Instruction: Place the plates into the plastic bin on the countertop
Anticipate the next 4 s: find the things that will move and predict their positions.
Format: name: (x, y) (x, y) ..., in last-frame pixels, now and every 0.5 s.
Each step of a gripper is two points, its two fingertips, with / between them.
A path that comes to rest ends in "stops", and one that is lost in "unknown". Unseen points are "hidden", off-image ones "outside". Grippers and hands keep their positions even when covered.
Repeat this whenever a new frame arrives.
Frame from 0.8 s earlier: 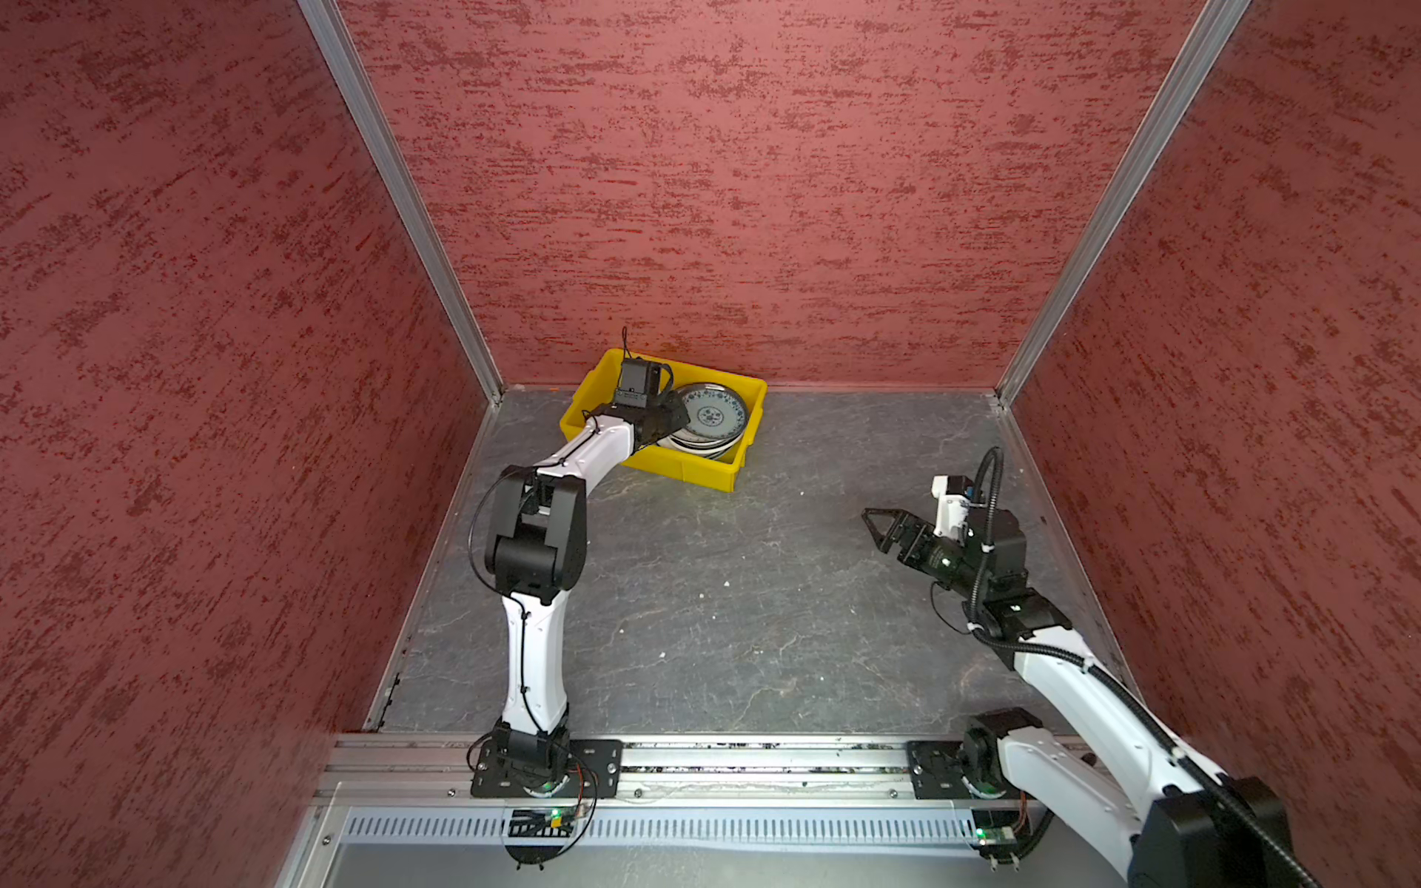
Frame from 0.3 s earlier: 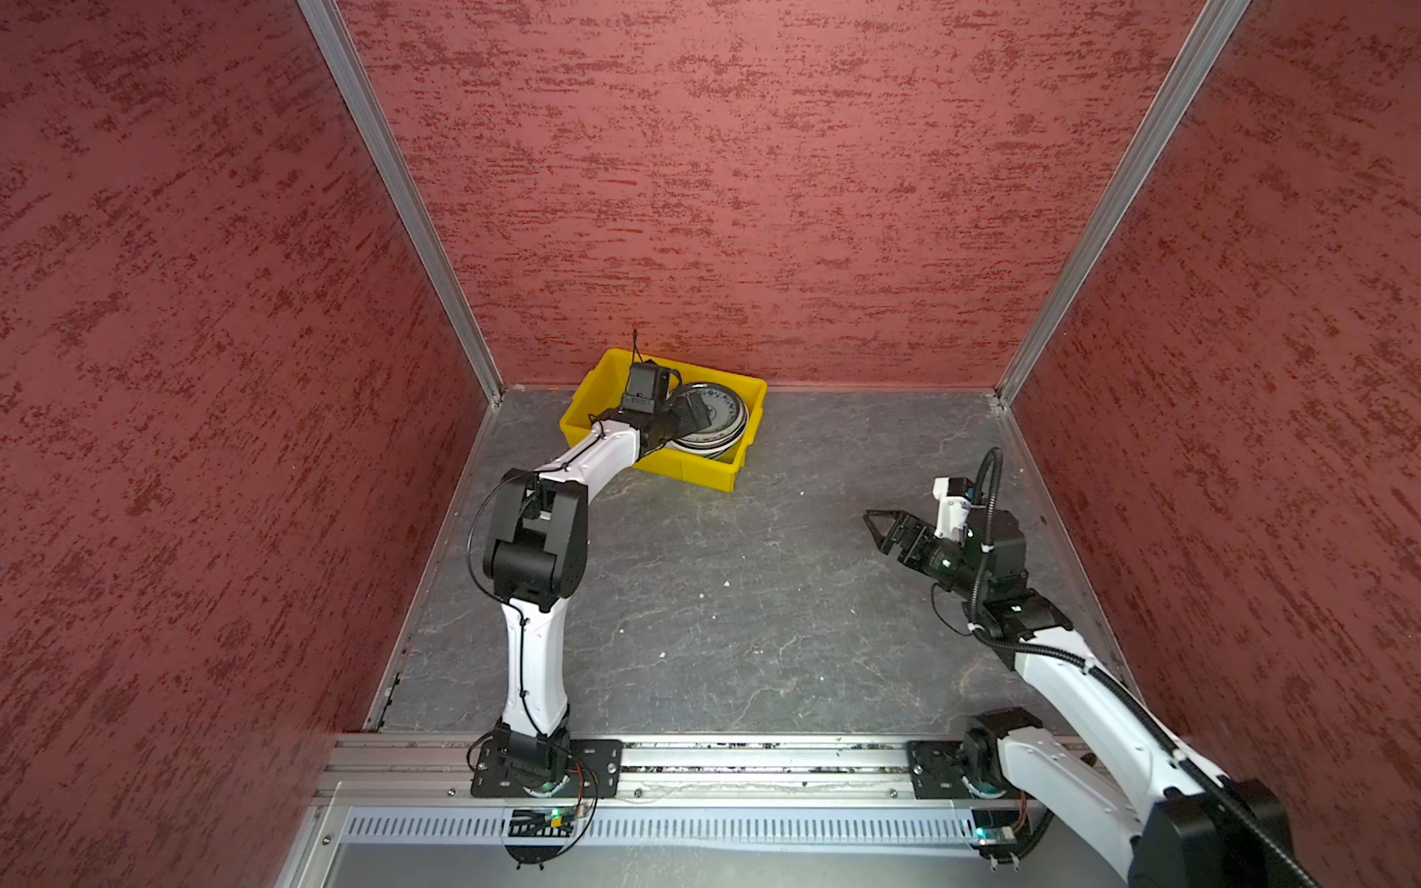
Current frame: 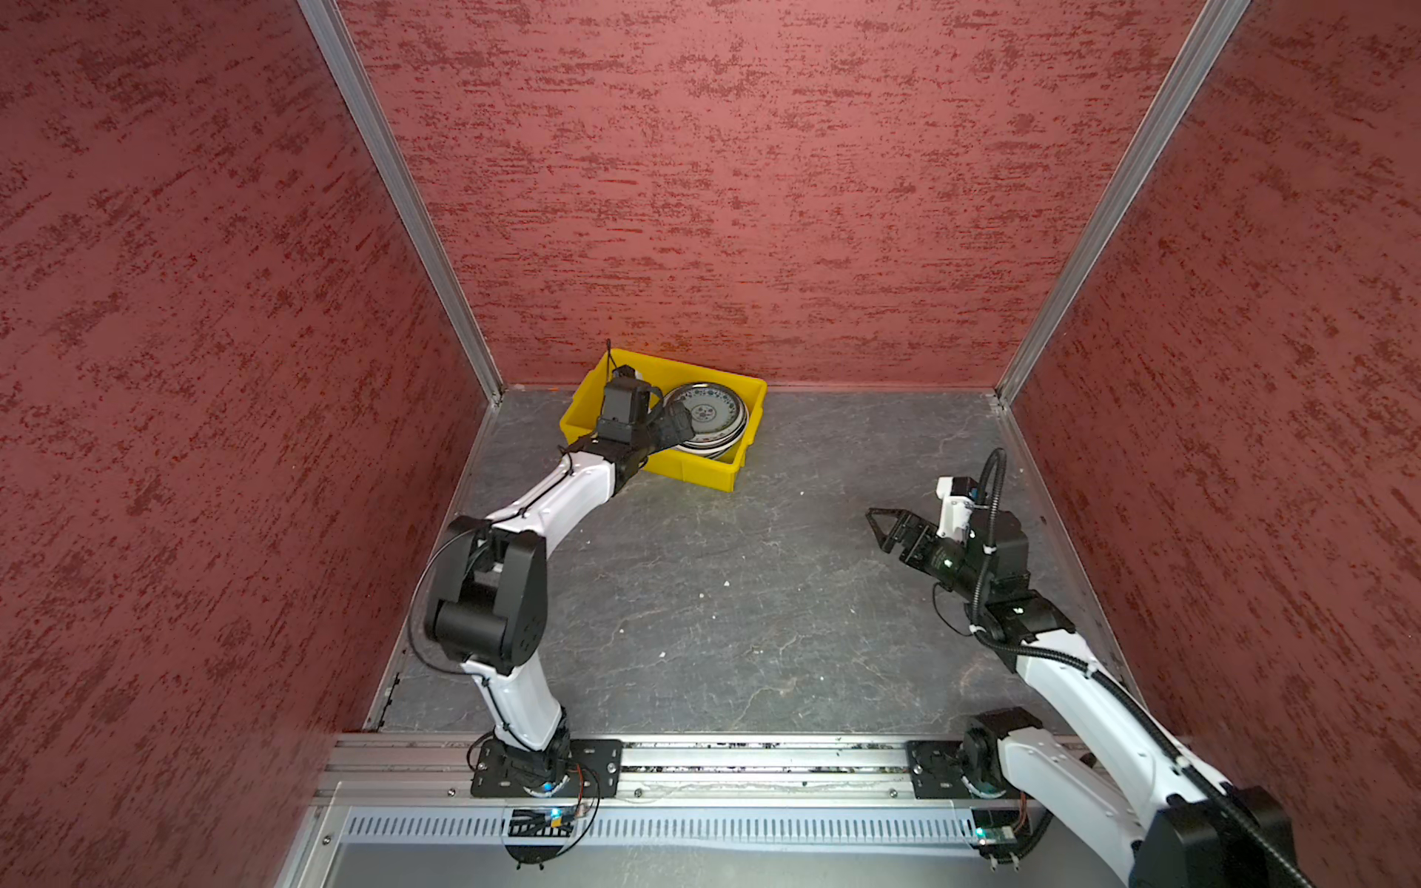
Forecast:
robot's left gripper: (644, 431)/(688, 415) (533, 488)/(586, 465) (520, 513)/(572, 492) (528, 498)/(580, 482) (538, 493)/(590, 482) (548, 499)/(599, 492) stops
robot's right gripper: (869, 512)/(902, 529) (878, 503)/(912, 521) (891, 491)/(929, 508) (936, 499)/(984, 522) (970, 498)/(1023, 529) (979, 520)/(1032, 554) (962, 488)/(1016, 513) (950, 479)/(1004, 499) (938, 493)/(991, 507)

